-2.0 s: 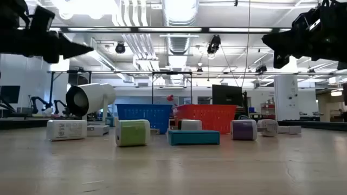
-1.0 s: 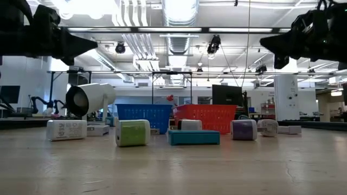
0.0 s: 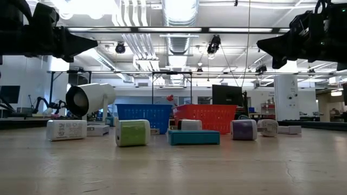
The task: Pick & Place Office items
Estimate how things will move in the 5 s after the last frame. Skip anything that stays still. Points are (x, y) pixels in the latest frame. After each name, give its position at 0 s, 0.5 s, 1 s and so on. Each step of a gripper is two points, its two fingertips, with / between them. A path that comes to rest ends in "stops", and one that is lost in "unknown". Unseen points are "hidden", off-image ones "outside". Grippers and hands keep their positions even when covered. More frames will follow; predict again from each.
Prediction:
white flat USB charger: hidden hidden hidden hidden hidden hidden hidden hidden (244, 120) (233, 70) (246, 37)
robot's right gripper: (257, 43)/(257, 44) (257, 54)/(256, 55) (257, 49)/(256, 50) (242, 52)/(242, 53) (239, 82)/(238, 82) (235, 101)/(230, 100) (239, 118)/(233, 115) (240, 127)/(234, 124) (237, 122)/(234, 121) (217, 66)/(216, 68) (250, 32)/(247, 38)

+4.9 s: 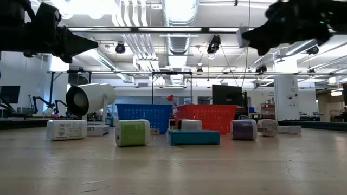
white flat USB charger: (243, 37) (261, 33) (257, 41) (245, 35) (216, 67) hidden hidden hidden hidden hidden hidden
robot's right gripper: (243, 35)/(240, 40) (259, 33)/(256, 38) (255, 41)/(252, 46) (246, 35)/(242, 41) (215, 72)/(214, 73) (202, 108)/(201, 108) (199, 123)/(196, 121) (197, 114)/(195, 113) (203, 37)/(200, 42) (252, 18)/(251, 19) (262, 18)/(262, 18)

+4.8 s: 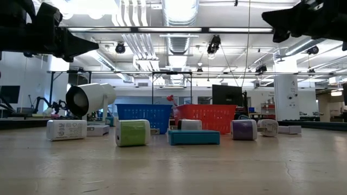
robot's left gripper: (98, 46)/(98, 46) (98, 47)/(98, 47) (97, 50)/(97, 50) (96, 58)/(96, 57) (90, 71)/(90, 71) (90, 95)/(91, 95) (81, 116)/(85, 121) (78, 120)/(83, 122) (79, 131)/(84, 137) (83, 132)/(85, 134) (99, 106)/(99, 105)
robot's right gripper: (262, 16)/(262, 16) (263, 21)/(263, 21) (270, 31)/(270, 31) (270, 31)/(270, 31) (270, 31)/(270, 31) (270, 34)/(270, 34) (272, 35)/(272, 35) (271, 39)/(271, 39) stops

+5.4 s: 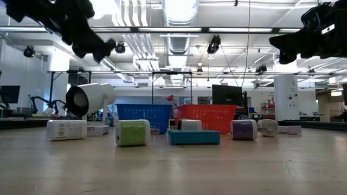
black USB charger: (105, 50) (96, 44) (94, 37) (99, 32) (131, 42) hidden hidden hidden hidden hidden hidden
robot's left gripper: (109, 53)/(108, 48) (99, 37)/(95, 31) (95, 50)/(92, 45) (102, 32)/(100, 25) (134, 32)/(135, 27) (151, 91)/(151, 91) (151, 124)/(150, 125) (151, 119)/(151, 121) (150, 48)/(145, 39) (114, 13)/(113, 13) (103, 30)/(103, 30)
robot's right gripper: (270, 40)/(270, 40) (268, 41)/(268, 41) (266, 43)/(266, 43) (266, 43)/(266, 43) (266, 44)/(266, 44) (266, 44)/(266, 44) (265, 45)/(265, 45) (264, 46)/(264, 46) (264, 43)/(264, 43) (264, 40)/(264, 40) (265, 39)/(265, 39)

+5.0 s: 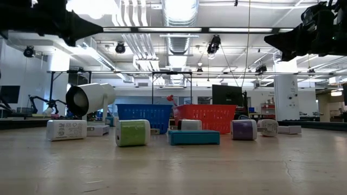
pink and white charger: (268, 128) (268, 128) (268, 128) (268, 128) (268, 128) (268, 128) (268, 128) (268, 128) (268, 128) (266, 127) (261, 126)
robot's left gripper: (103, 30)/(103, 30) (101, 34)/(101, 34) (101, 49)/(101, 49) (101, 46)/(101, 45) (101, 46)/(101, 46) (101, 46)/(101, 46) (101, 46)/(101, 46) (101, 47)/(101, 47) (101, 49)/(101, 49) stops
robot's right gripper: (265, 39)/(265, 39) (265, 37)/(265, 37) (264, 42)/(264, 42) (260, 37)/(260, 37) (253, 45)/(253, 45) (251, 75)/(250, 77) (271, 110)/(266, 116) (269, 109)/(261, 112) (271, 111)/(263, 114) (272, 127)/(264, 126) (265, 122)/(258, 121)

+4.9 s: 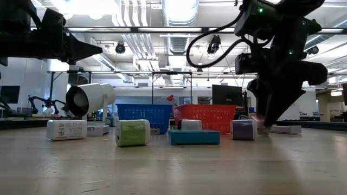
pink and white charger: (261, 125) (260, 127) (254, 83) (248, 39) (248, 3) (270, 3) (272, 15) (245, 47) (217, 80) hidden hidden
robot's right gripper: (267, 124)/(259, 123) (264, 123)/(257, 123) (262, 122)/(258, 122) (249, 65)/(245, 69) outside (281, 2)/(275, 7) (279, 13)/(274, 18) (247, 40)/(245, 42) (219, 75)/(219, 75) (202, 101)/(202, 100) (206, 109)/(205, 108)

